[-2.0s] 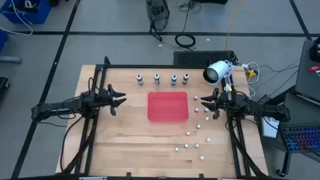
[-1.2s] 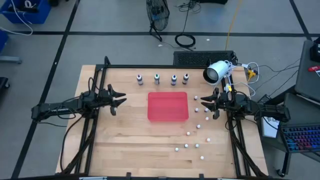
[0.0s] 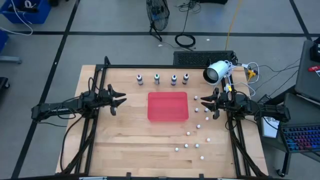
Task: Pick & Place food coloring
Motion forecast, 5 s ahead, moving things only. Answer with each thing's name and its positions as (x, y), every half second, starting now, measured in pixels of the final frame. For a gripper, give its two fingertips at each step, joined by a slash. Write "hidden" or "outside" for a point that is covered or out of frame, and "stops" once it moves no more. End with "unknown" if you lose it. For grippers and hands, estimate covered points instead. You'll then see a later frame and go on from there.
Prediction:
robot's right gripper: (201, 102)/(201, 99) (201, 102)/(201, 99) (201, 102)/(201, 99) (201, 102)/(201, 99) (201, 102)/(201, 98) (204, 98)/(204, 95) (199, 99)/(202, 95) (193, 99)/(198, 95) (192, 96)/(196, 92) (194, 98)/(199, 94) (193, 98)/(197, 94)

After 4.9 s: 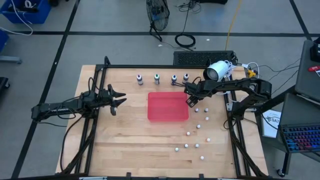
robot's right gripper: (193, 98)/(197, 94) (194, 97)/(196, 95) (194, 93)/(195, 92) (177, 94)/(178, 92) (165, 112)/(165, 111) (168, 114)/(168, 113) (168, 116)/(169, 112) (174, 112)/(175, 107) (194, 110)/(197, 105) stops

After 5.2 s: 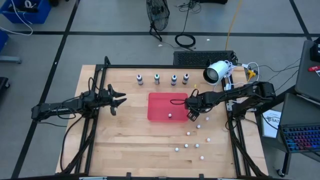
robot's right gripper: (194, 111)/(197, 107) (195, 110)/(196, 108) (195, 103)/(196, 102) (178, 101)/(179, 99) (175, 113)/(175, 112) (175, 115)/(175, 112) (182, 113)/(184, 108) (201, 109)/(205, 104) (203, 113)/(208, 108) stops

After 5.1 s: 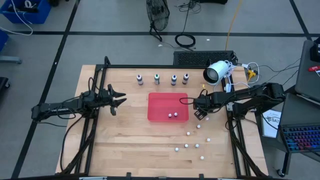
robot's right gripper: (203, 111)/(206, 108) (201, 108)/(202, 107) (184, 96)/(184, 95) (161, 104)/(161, 103) (159, 111)/(159, 110) (162, 113)/(162, 111) (164, 113)/(166, 108) (193, 121)/(195, 117) (205, 119)/(210, 114) (204, 120)/(208, 116) (204, 120)/(208, 117)

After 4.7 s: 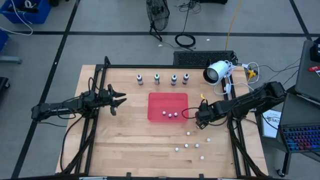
robot's right gripper: (203, 120)/(208, 117) (204, 120)/(207, 117) (202, 115)/(202, 114) (183, 101)/(184, 100) (163, 103)/(164, 101) (170, 108)/(170, 107) (172, 110)/(173, 107) (177, 110)/(180, 105) (196, 125)/(199, 120) (196, 128)/(199, 124) (197, 129)/(200, 125)

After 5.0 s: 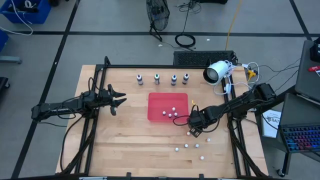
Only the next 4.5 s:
robot's right gripper: (197, 129)/(200, 125) (196, 128)/(199, 125) (197, 126)/(197, 125) (179, 106)/(179, 104) (165, 94)/(166, 93) (172, 100)/(173, 99) (174, 104)/(175, 103) (175, 104)/(176, 100) (192, 115)/(195, 112) (208, 136)/(212, 133)

